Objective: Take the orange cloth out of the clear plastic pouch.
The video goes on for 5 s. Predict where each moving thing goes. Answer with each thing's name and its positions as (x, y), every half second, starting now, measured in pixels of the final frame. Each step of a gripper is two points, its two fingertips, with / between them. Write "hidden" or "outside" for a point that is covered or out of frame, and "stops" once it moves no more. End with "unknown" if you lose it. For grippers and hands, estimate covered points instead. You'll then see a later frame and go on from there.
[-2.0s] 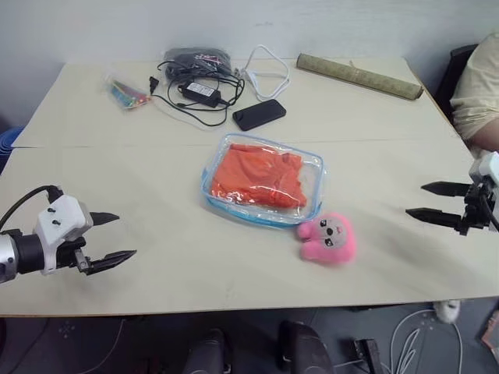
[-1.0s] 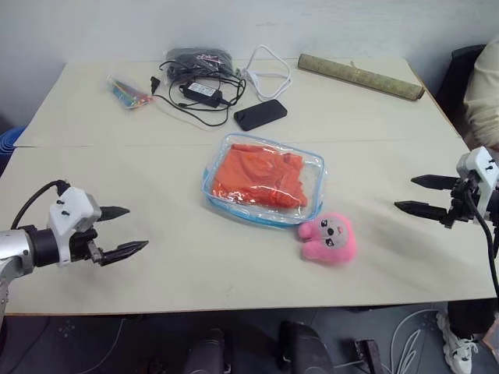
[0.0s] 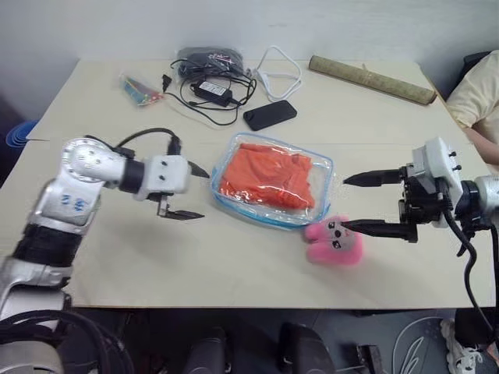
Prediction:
clear plastic pouch with blue trim: (272, 180) (277, 183) (280, 186) (284, 191) (280, 193) stops
orange cloth: (267, 176) (271, 179) (273, 182) (276, 187) (274, 188) stops
pink plush keychain: (334, 241) (338, 241) (341, 242) (347, 245) (348, 247) (348, 248) (347, 251) (340, 258) (315, 258) (291, 258) (296, 257)
left gripper: (210, 177)/(205, 216) (231, 191)/(228, 219) (239, 204)/(239, 219) (250, 219)/(253, 223) (244, 214)/(248, 233) (229, 208)/(235, 245) (203, 227)/(205, 273) (212, 218)/(215, 264) (224, 215)/(228, 259) (237, 211)/(241, 255) (267, 209)/(266, 252)
right gripper: (342, 182)/(340, 224) (338, 186)/(332, 228) (340, 190)/(334, 232) (342, 195)/(336, 236) (342, 200)/(337, 240) (351, 212)/(346, 250) (361, 235)/(352, 262) (349, 250)/(344, 259) (323, 247)/(319, 262) (298, 245)/(294, 264) (311, 221)/(312, 266)

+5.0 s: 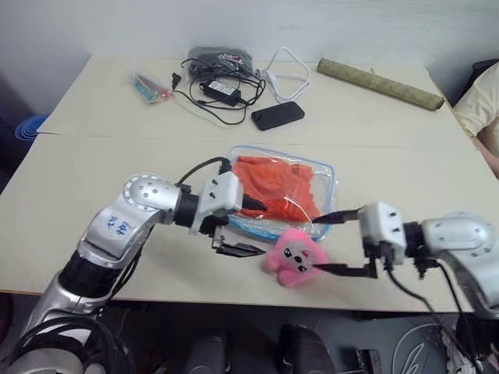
pink plush keychain: (296, 257) (300, 259) (297, 260) (278, 248) (210, 224) (177, 219) (174, 222) (180, 222) (184, 223) (188, 221) (191, 219)
left gripper: (267, 209)/(266, 252) (305, 232)/(297, 273) (293, 252)/(295, 257) (271, 241)/(272, 245) (200, 221)/(201, 225) (168, 217)/(169, 220) (129, 198)/(150, 220) (173, 185)/(187, 214) (247, 201)/(246, 224) (259, 205)/(259, 219) (260, 204)/(261, 219)
right gripper: (311, 221)/(312, 266) (337, 206)/(341, 245) (317, 221)/(321, 235) (318, 224)/(320, 228) (324, 225)/(327, 229) (327, 216)/(331, 223) (351, 205)/(349, 237) (348, 215)/(343, 252) (333, 218)/(325, 255) (326, 220)/(319, 249) (315, 222)/(312, 237)

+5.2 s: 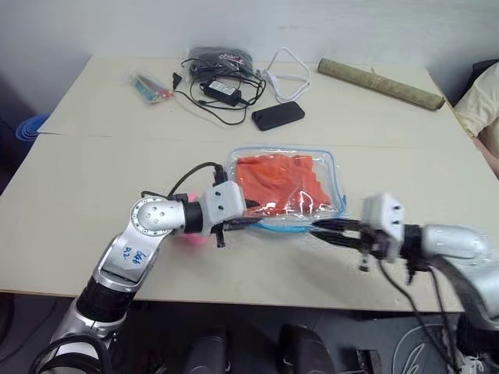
clear plastic pouch with blue trim: (285, 189) (285, 189) (285, 186) (285, 184) (286, 183) (284, 182) (282, 180) (283, 183) (283, 185) (280, 192) (274, 196)
orange cloth: (280, 185) (279, 185) (280, 182) (280, 180) (279, 180) (276, 179) (274, 178) (277, 182) (281, 189) (312, 231) (407, 181)
pink plush keychain: (193, 218) (191, 220) (193, 219) (196, 217) (199, 215) (199, 215) (198, 215) (204, 215) (210, 216) (213, 217) (209, 222)
left gripper: (260, 204)/(262, 219) (266, 201)/(265, 234) (268, 204)/(267, 219) (272, 199)/(272, 202) (276, 189)/(276, 192) (277, 186)/(278, 189) (279, 181)/(280, 184) (279, 170)/(280, 174) (279, 165)/(281, 169) (266, 178)/(267, 180) (255, 192)/(256, 195)
right gripper: (311, 223)/(309, 232) (326, 229)/(321, 255) (324, 228)/(317, 253) (311, 220)/(305, 237) (297, 201)/(289, 214) (293, 183)/(282, 211) (274, 175)/(273, 201) (274, 187)/(273, 200) (279, 199)/(278, 202) (319, 239)/(318, 242) (411, 187)/(410, 190)

